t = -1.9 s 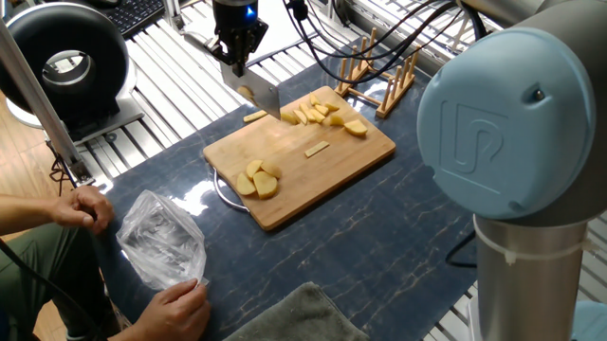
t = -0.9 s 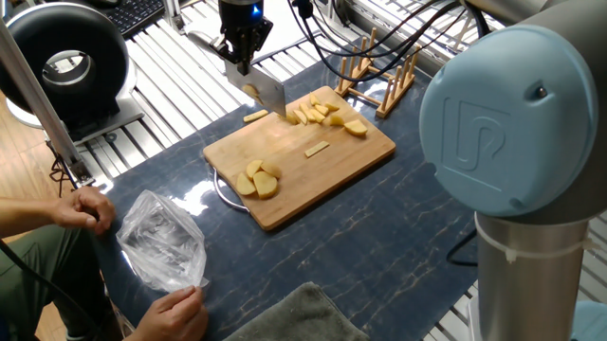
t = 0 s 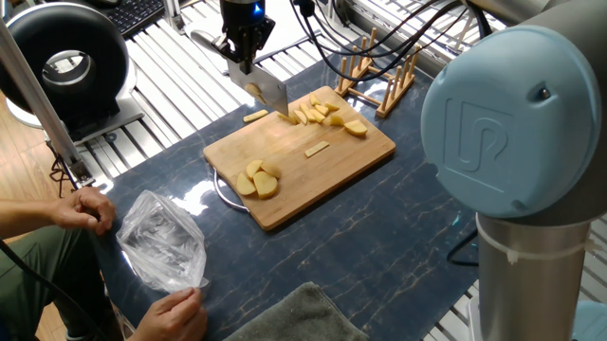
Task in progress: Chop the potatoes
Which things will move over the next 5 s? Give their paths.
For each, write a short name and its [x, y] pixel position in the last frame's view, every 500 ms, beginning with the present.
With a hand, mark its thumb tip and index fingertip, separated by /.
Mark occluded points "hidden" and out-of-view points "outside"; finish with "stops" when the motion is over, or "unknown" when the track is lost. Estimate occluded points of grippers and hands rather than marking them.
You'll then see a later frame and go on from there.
human hand on the left: [96, 224]/[100, 233] [97, 224]/[101, 233] [97, 224]/[101, 233] [97, 224]/[101, 233] [96, 224]/[100, 233] [96, 224]/[100, 234] [96, 224]/[101, 234] [97, 224]/[101, 233] [99, 224]/[102, 232] [100, 178]/[129, 188] [100, 147]/[145, 159]

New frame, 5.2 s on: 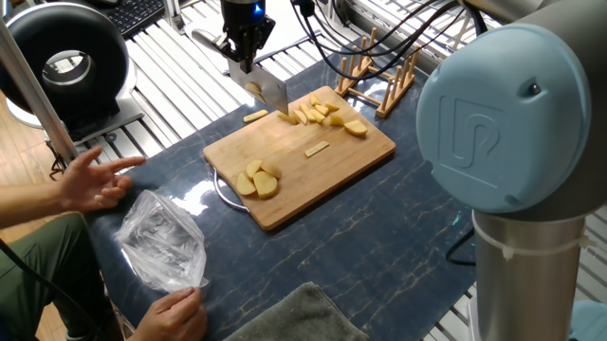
human hand on the left: [101, 148]/[145, 160] [102, 142]/[147, 158] [103, 135]/[150, 156] [104, 134]/[150, 155] [104, 135]/[150, 155] [104, 135]/[149, 155] [103, 137]/[140, 158] [102, 140]/[125, 163] stops

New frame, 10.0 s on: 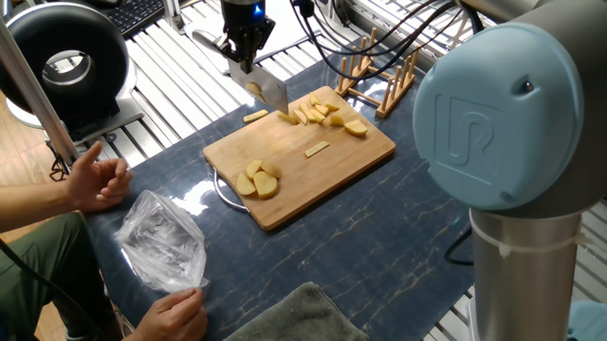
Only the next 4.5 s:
human hand on the left: [100, 142]/[120, 169] [105, 145]/[124, 172] [103, 156]/[123, 181] [103, 153]/[123, 179] [101, 149]/[122, 177] [101, 145]/[122, 172] [107, 143]/[129, 166] [122, 149]/[147, 163] [149, 163]/[162, 174] [141, 184]/[147, 193]

